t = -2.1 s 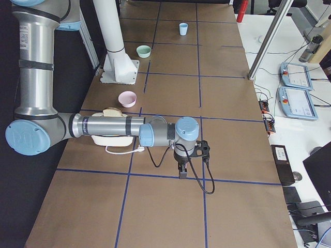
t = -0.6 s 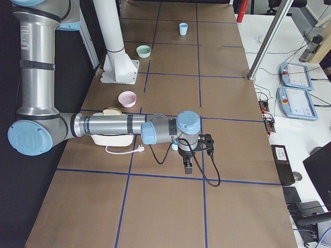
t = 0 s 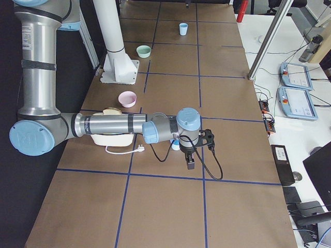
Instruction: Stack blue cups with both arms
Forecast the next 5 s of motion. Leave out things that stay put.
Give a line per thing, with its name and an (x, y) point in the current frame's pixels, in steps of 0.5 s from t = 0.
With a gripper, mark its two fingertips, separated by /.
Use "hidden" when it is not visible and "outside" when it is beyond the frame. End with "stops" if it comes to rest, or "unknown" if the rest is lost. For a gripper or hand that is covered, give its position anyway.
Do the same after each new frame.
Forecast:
light blue cup: (183, 29) (183, 29) (183, 29) (182, 29) (184, 30) (188, 37) (185, 54) (183, 63) (182, 66) (181, 69) (181, 69)
robot's left gripper: (182, 11)/(180, 15) (180, 22)/(179, 27) (177, 27)/(176, 32) (175, 32)/(175, 33) (177, 34)/(177, 34) (185, 43)/(185, 43) (178, 62)/(178, 62) (176, 69)/(176, 69) (175, 67)/(176, 71) (179, 47)/(180, 53) (192, 16)/(189, 21)
robot's right gripper: (187, 150)/(190, 166) (186, 149)/(189, 166) (186, 150)/(189, 167) (185, 150)/(189, 167) (185, 150)/(189, 167) (185, 150)/(189, 167) (186, 150)/(189, 167) (186, 150)/(189, 167) (186, 150)/(189, 167) (187, 147)/(191, 163) (186, 142)/(190, 158)

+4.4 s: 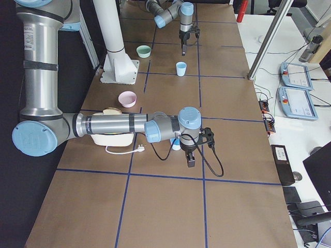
light blue cup: (176, 143) (176, 143) (176, 143) (176, 143) (176, 143) (176, 143) (176, 142) (178, 137) (189, 107) (190, 80) (187, 58)
robot's left gripper: (178, 51)/(179, 57) (191, 21)/(188, 26) outside/(187, 3) outside/(180, 3) (181, 0)/(179, 3) (181, 0)/(179, 3) (181, 0)/(179, 3) (181, 0)/(179, 3) outside/(178, 3) outside/(175, 4) outside/(175, 4)
robot's right gripper: (187, 148)/(190, 164) (187, 143)/(191, 159) (177, 142)/(177, 159) (180, 139)/(181, 154) (182, 139)/(183, 153) (177, 142)/(178, 156) (177, 145)/(178, 151) (179, 141)/(180, 141) (192, 102)/(192, 103) (189, 69)/(188, 69) (183, 57)/(183, 57)

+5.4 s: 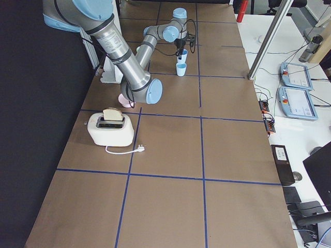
light blue cup: (182, 56) (181, 63) (181, 67) stops
robot's right gripper: (180, 61)/(180, 61) (179, 63)/(179, 63) (181, 61)/(178, 66) (194, 68)/(193, 77) (209, 101)/(212, 113) (192, 146)/(197, 162) (174, 167)/(177, 185) (175, 164)/(178, 183) stops

